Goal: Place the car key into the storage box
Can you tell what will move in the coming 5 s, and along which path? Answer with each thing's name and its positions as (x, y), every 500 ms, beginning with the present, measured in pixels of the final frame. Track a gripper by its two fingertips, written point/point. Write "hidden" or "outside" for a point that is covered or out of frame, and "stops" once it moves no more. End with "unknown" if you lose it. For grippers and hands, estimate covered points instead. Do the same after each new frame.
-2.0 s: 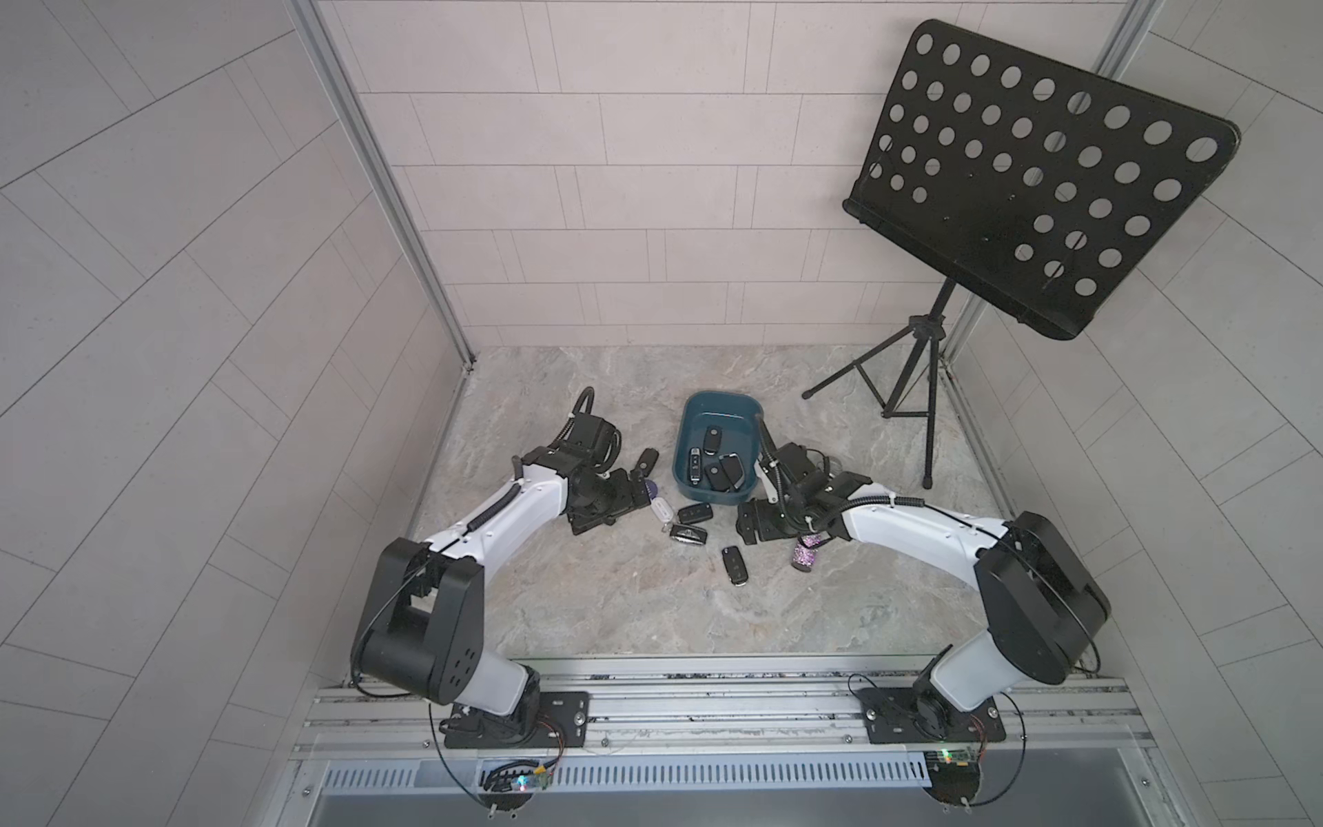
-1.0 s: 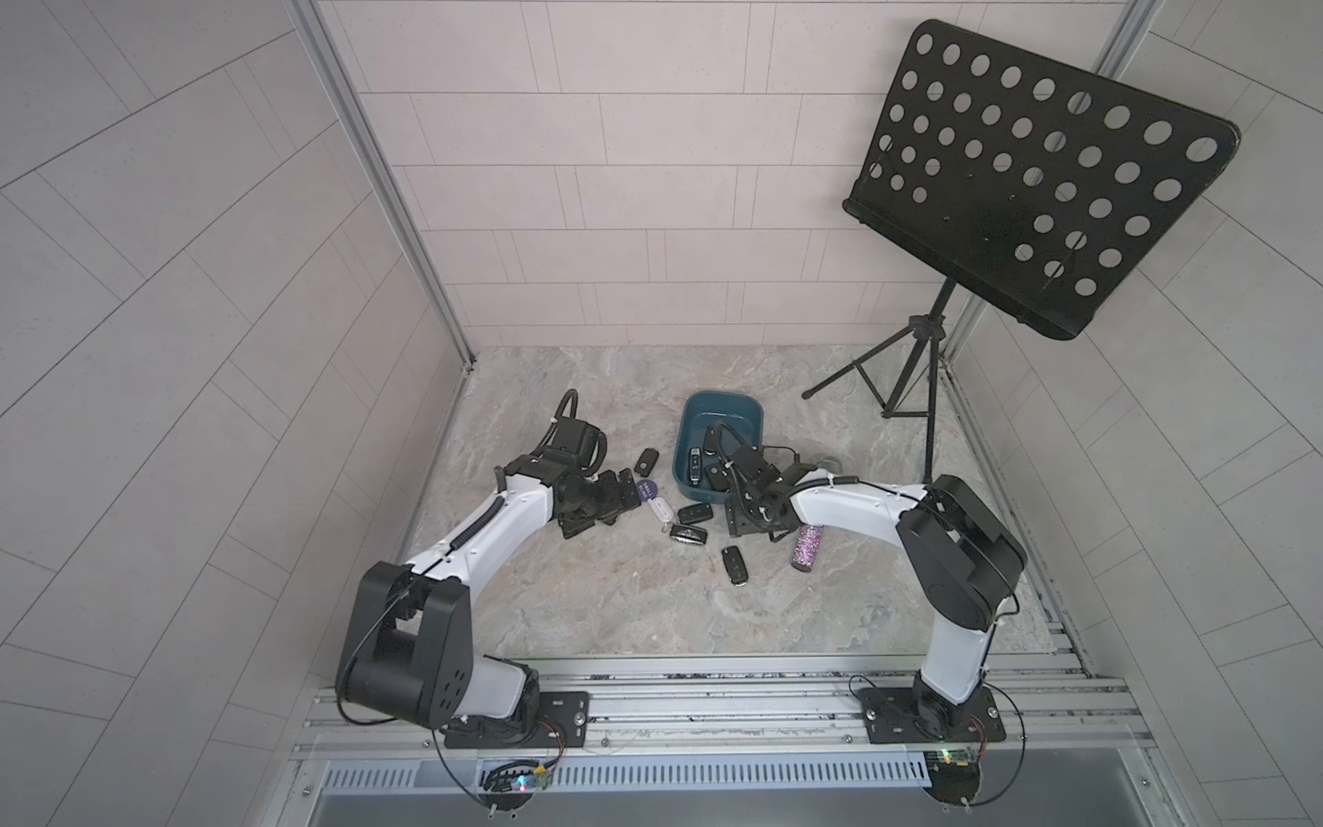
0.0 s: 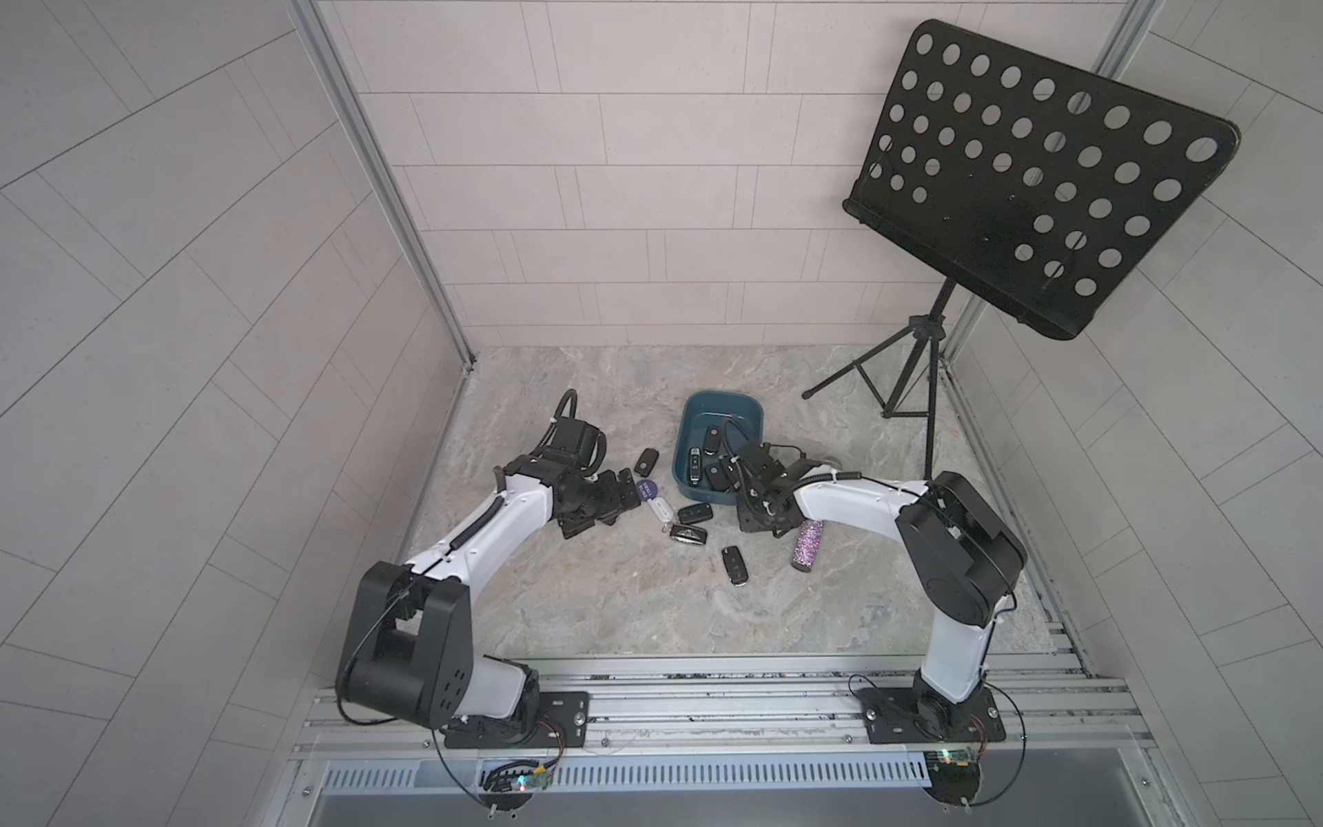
black car key: (746, 519) (769, 513) (775, 476) (749, 442) (733, 435) stops
left gripper: (610, 519)/(639, 502) (612, 515)/(641, 498) (618, 480)/(647, 463) (617, 480)/(646, 461) (612, 480)/(641, 463) (609, 480)/(638, 464) (608, 480)/(637, 465) (610, 476)/(641, 463) (614, 466)/(647, 457) (626, 461)/(661, 459) (632, 465)/(669, 465)
right gripper: (746, 531)/(742, 509) (767, 527)/(763, 502) (771, 490)/(767, 465) (747, 454)/(743, 432) (732, 446)/(725, 427) (728, 444)/(720, 425) (735, 446)/(721, 426) (747, 439)/(737, 412) (768, 489)/(763, 458) (788, 515)/(778, 490) (794, 517)/(781, 492)

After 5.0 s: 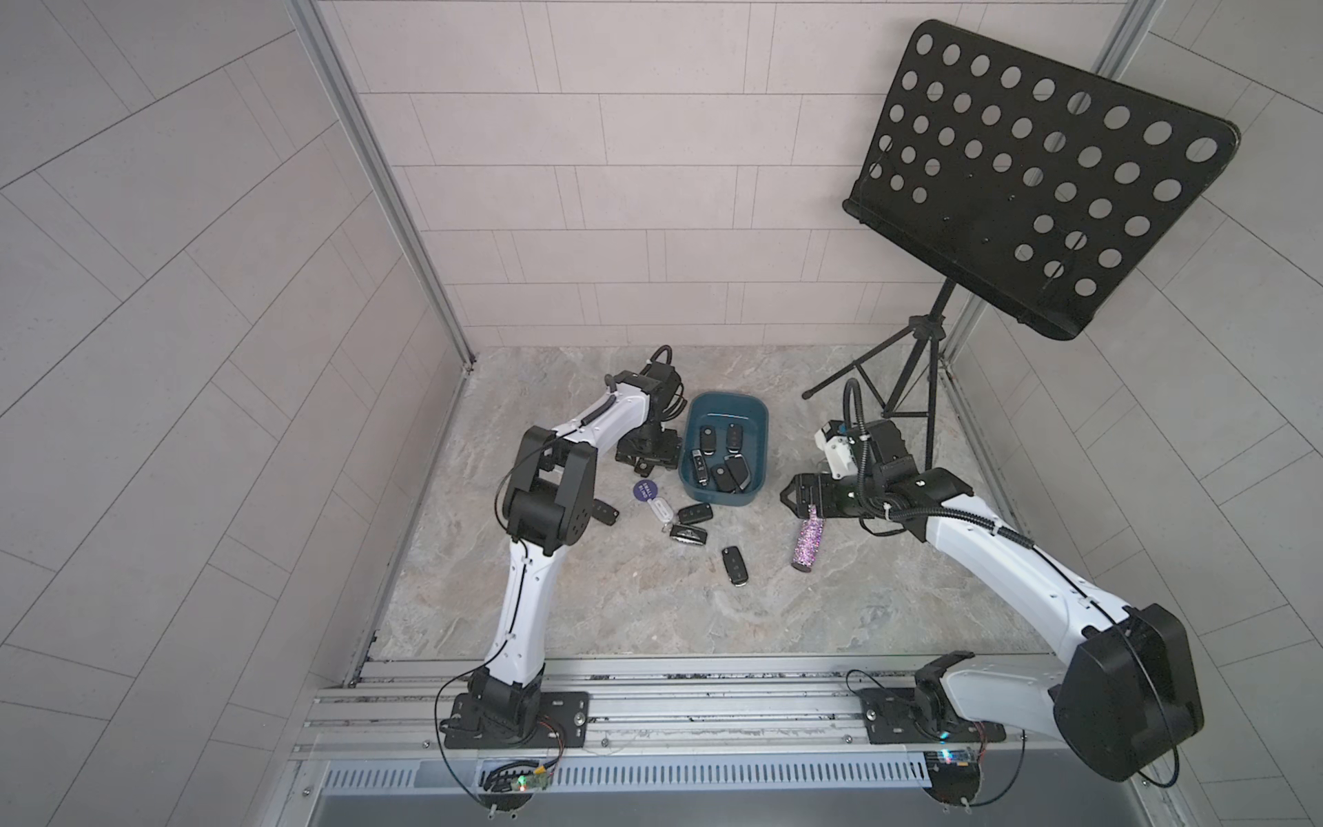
black car key: (645, 463) (645, 463) (645, 463) (645, 463) (646, 461) (648, 450) (657, 427) (691, 433) (706, 440) (715, 445) (719, 443)
left gripper: (633, 465)/(670, 465) (633, 467)/(666, 469) (635, 467)/(661, 471) (637, 465)/(659, 469) (638, 464)/(659, 468) (640, 453)/(661, 456) (649, 431)/(669, 434) (681, 435)/(702, 439) (696, 442)/(717, 446) (703, 449)/(730, 451) (699, 437)/(733, 439)

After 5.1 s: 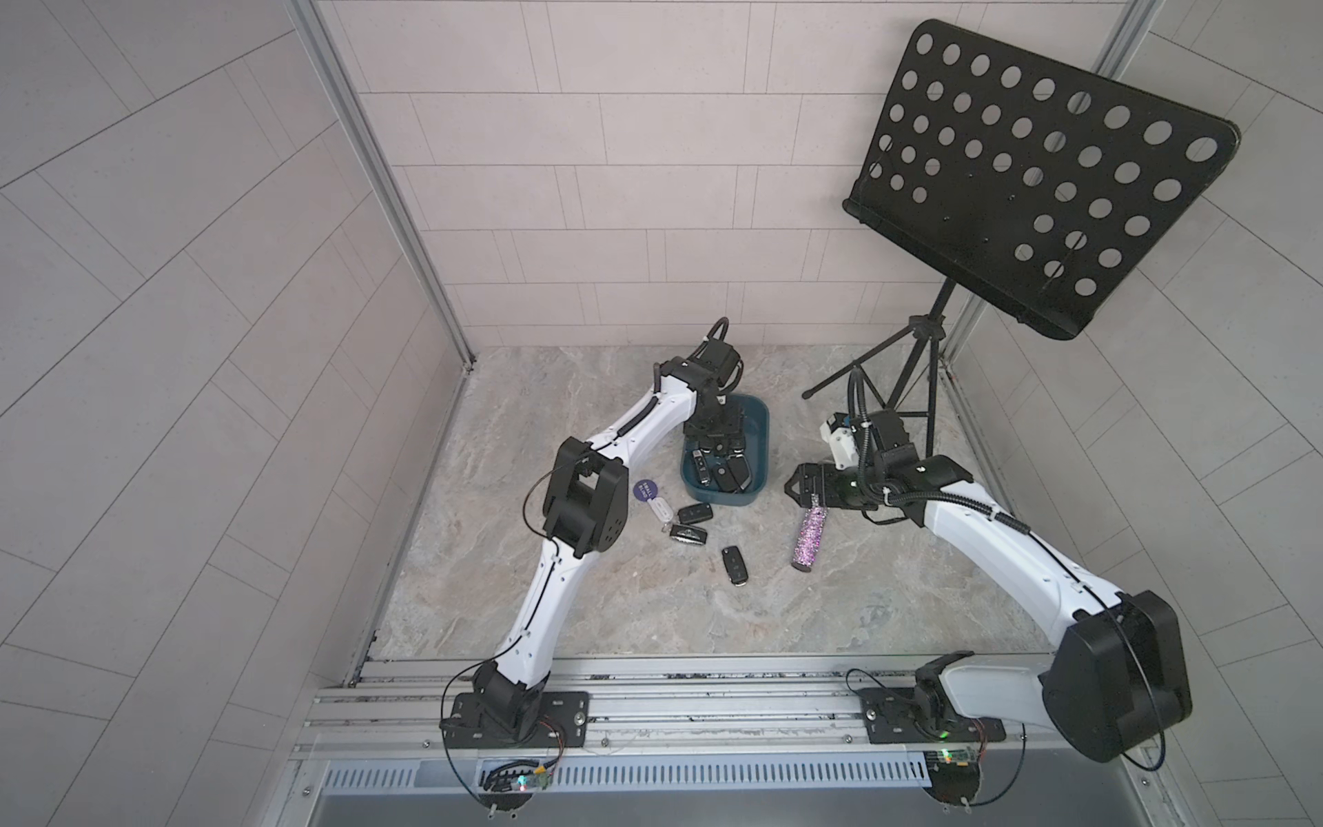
black car key: (734, 564) (734, 564) (734, 564) (734, 564) (734, 564) (734, 564) (734, 564) (734, 564) (734, 564) (734, 556) (737, 514)
left gripper: (699, 434)/(734, 436) (651, 436)/(684, 427) (599, 469)/(632, 457) (594, 483)/(627, 470) (592, 491)/(625, 478) (593, 508)/(628, 496) (591, 526)/(626, 511) (589, 527)/(624, 515) (587, 527)/(622, 515) (588, 523)/(623, 511) (592, 503)/(627, 491)
right gripper: (798, 507)/(786, 484) (780, 485)/(773, 461) (764, 479)/(759, 451) (745, 482)/(737, 454) (731, 501)/(723, 472) (748, 550)/(738, 521) (740, 588)/(722, 557) (733, 592)/(715, 562) (733, 586)/(714, 558) (737, 571)/(720, 548) (739, 529)/(724, 506)

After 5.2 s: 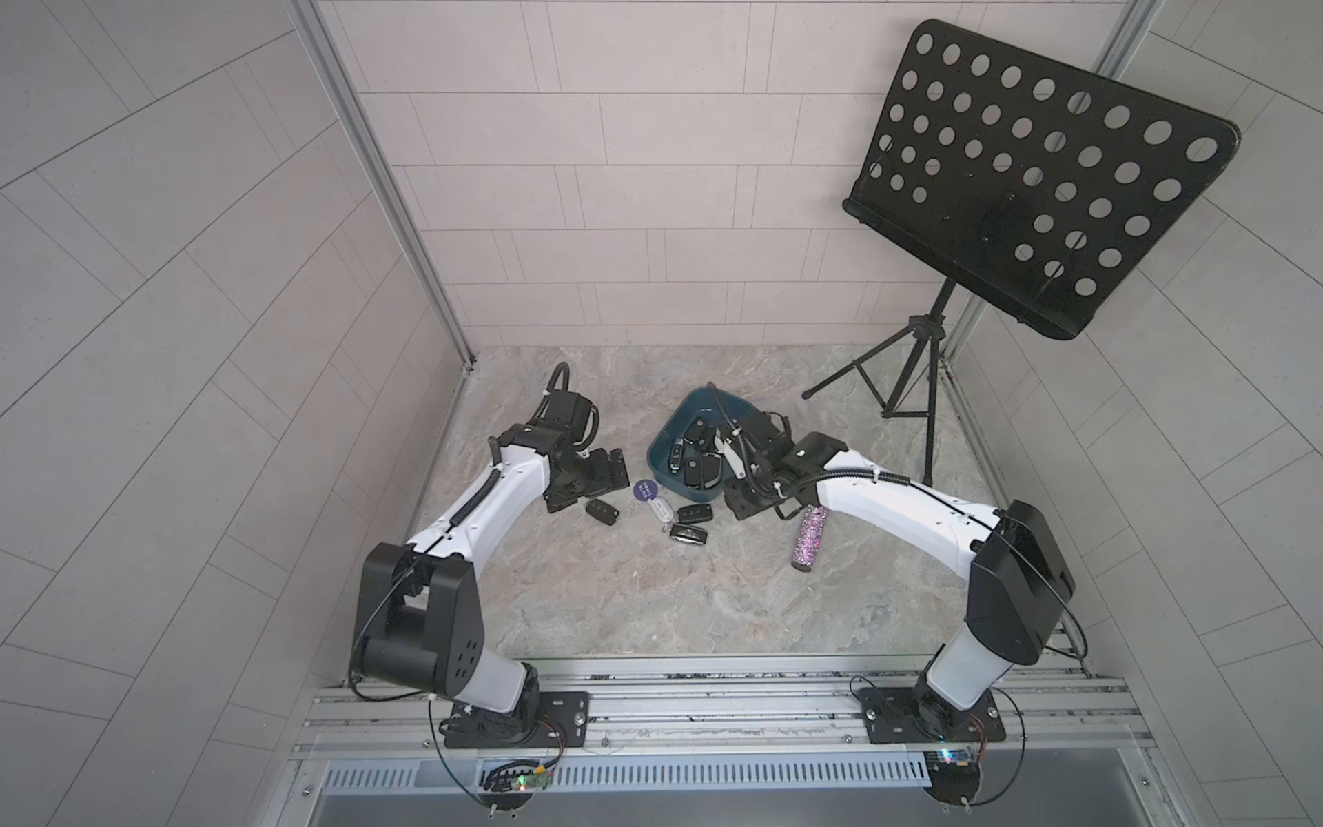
black car key: (738, 500) (721, 445) (706, 440) stops
right gripper: (740, 515)/(726, 492) (722, 457)/(711, 436) (709, 452)/(696, 432) (714, 454)/(695, 434) (717, 451)/(699, 426) (736, 449)/(723, 422) (751, 499)/(737, 473) (759, 515)/(744, 488) stops

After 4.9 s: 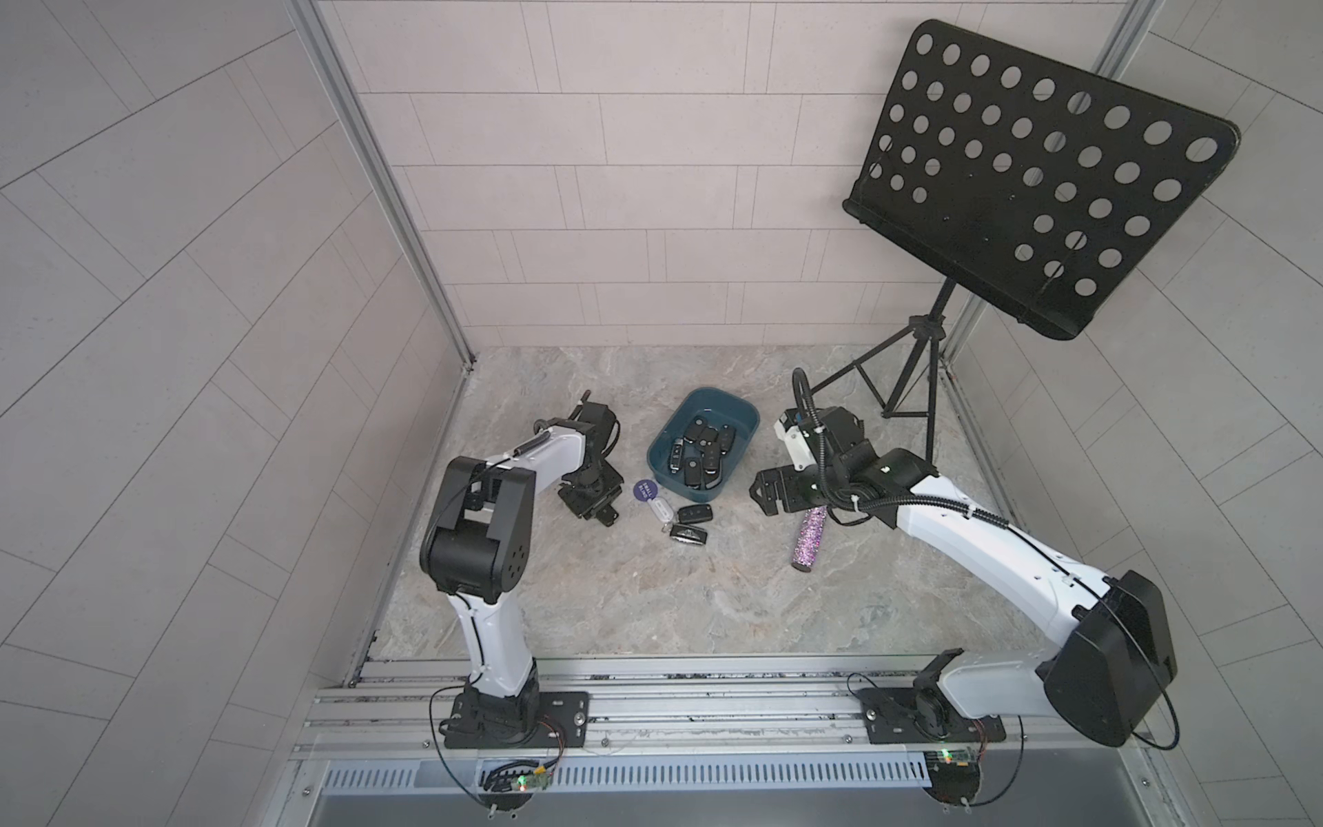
black car key: (602, 511) (628, 464) (669, 423) (679, 431) (685, 440) stops
left gripper: (593, 517)/(610, 500) (619, 471)/(638, 456) (659, 430)/(680, 419) (668, 438)/(691, 427) (673, 446)/(698, 434) (661, 460)/(689, 447) (622, 484)/(655, 469) (590, 506)/(626, 486) (573, 516)/(609, 490) (564, 518)/(599, 490) (556, 523)/(592, 492)
right gripper: (767, 515)/(750, 488) (769, 513)/(753, 487) (771, 511)/(757, 486) (775, 514)/(760, 488) (779, 517)/(764, 491) (771, 528)/(755, 502) (744, 552)/(725, 525) (719, 569)/(698, 541) (701, 573)/(678, 545) (690, 572)/(666, 546) (688, 567)/(664, 544)

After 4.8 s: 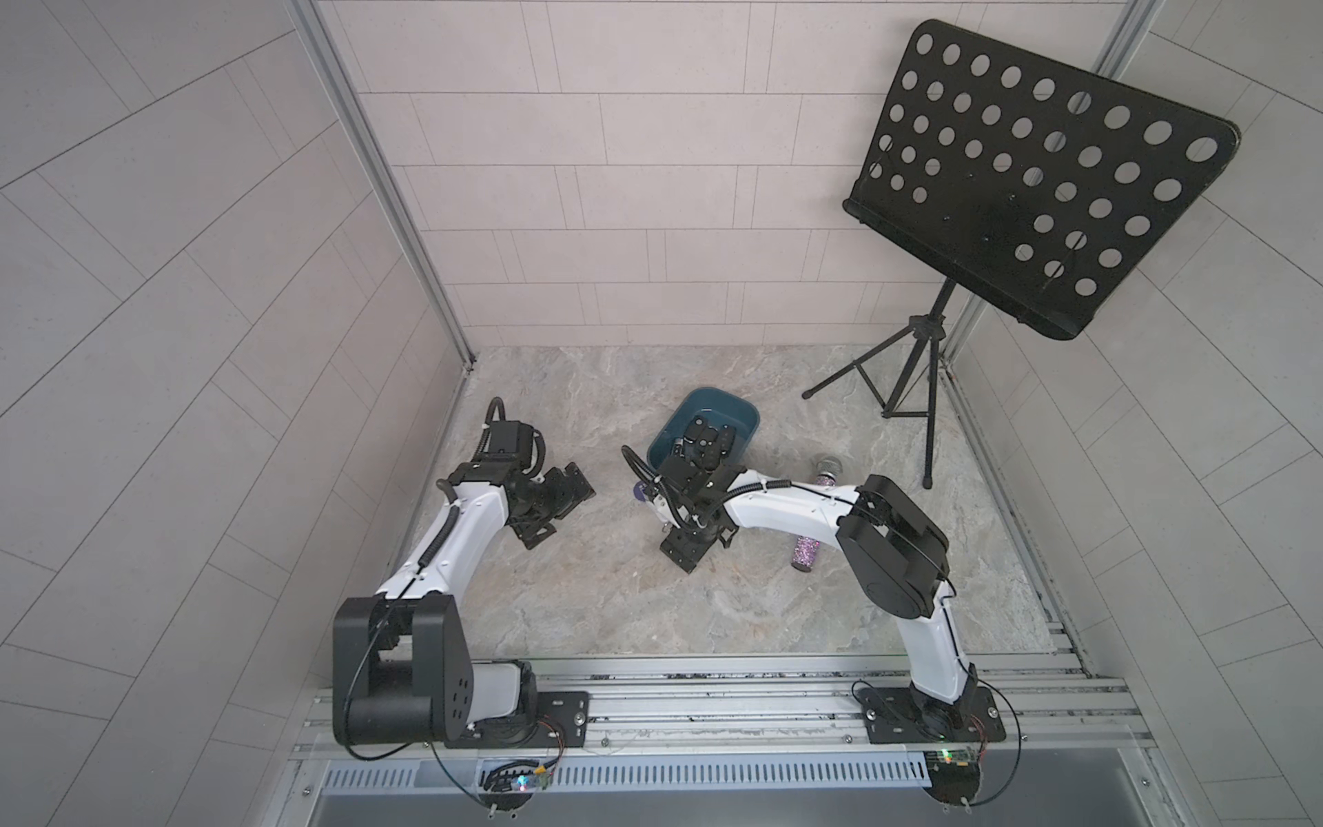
black and silver car key: hidden (686, 540) (686, 540) (690, 519) (716, 457) (719, 428) stops
left gripper: (556, 523)/(593, 492) (555, 522)/(590, 491) (555, 521)/(590, 490) (560, 519)/(595, 488) (583, 484)/(617, 457) (597, 466)/(630, 439) (594, 459)/(627, 434) (595, 461)/(630, 438) (601, 466)/(636, 447) (631, 490)/(665, 478) (651, 511)/(686, 507)
right gripper: (686, 571)/(661, 546) (691, 561)/(669, 540) (692, 555)/(673, 536) (699, 533)/(680, 515) (720, 469)/(703, 451) (723, 438)/(709, 420) (727, 432)/(711, 416) (729, 432)/(709, 414) (731, 437)/(709, 417) (741, 470)/(728, 447) (761, 507)/(748, 484)

